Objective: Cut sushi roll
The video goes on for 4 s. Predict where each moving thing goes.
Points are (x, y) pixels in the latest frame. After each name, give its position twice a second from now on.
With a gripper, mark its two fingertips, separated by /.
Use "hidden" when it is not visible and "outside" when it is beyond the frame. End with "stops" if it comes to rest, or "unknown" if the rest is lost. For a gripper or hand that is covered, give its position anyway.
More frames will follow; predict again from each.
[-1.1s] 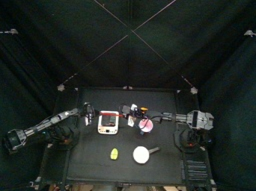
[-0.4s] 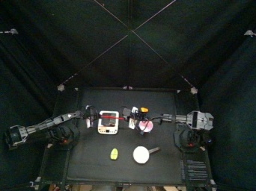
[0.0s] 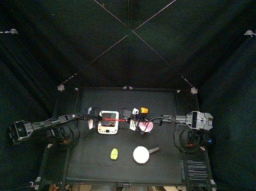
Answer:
red knife: (115, 120) (116, 118) (116, 115) (116, 116) (116, 116) (115, 116) (114, 116) (114, 115) (114, 114)
robot's left gripper: (104, 118)/(104, 119) (105, 116)/(105, 117) (107, 112)/(107, 113) (106, 112)/(107, 113) (105, 114)/(106, 115) (106, 115)/(106, 116) (107, 113)/(107, 114) stops

